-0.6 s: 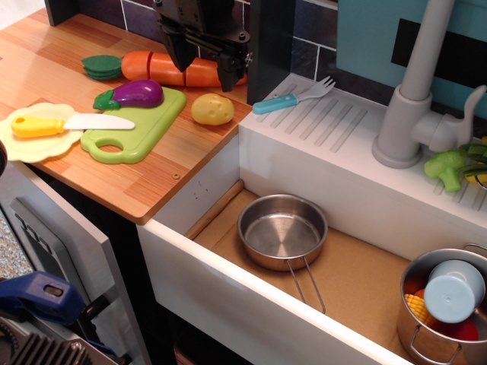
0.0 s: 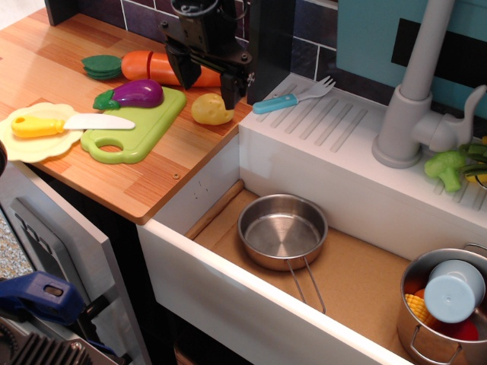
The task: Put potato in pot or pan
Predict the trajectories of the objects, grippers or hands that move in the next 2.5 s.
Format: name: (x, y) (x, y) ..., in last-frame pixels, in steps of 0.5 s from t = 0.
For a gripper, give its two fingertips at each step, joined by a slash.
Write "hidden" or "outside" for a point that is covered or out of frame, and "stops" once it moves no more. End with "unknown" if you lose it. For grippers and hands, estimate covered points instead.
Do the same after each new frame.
yellow toy potato: (212, 109) (213, 110) (215, 114) (217, 112) (238, 123) (272, 154)
black robot gripper: (187, 88)/(230, 109) (192, 104)/(232, 123) (195, 119)/(234, 137) (202, 117)/(236, 132) (223, 132)/(258, 144) (254, 165)/(294, 173)

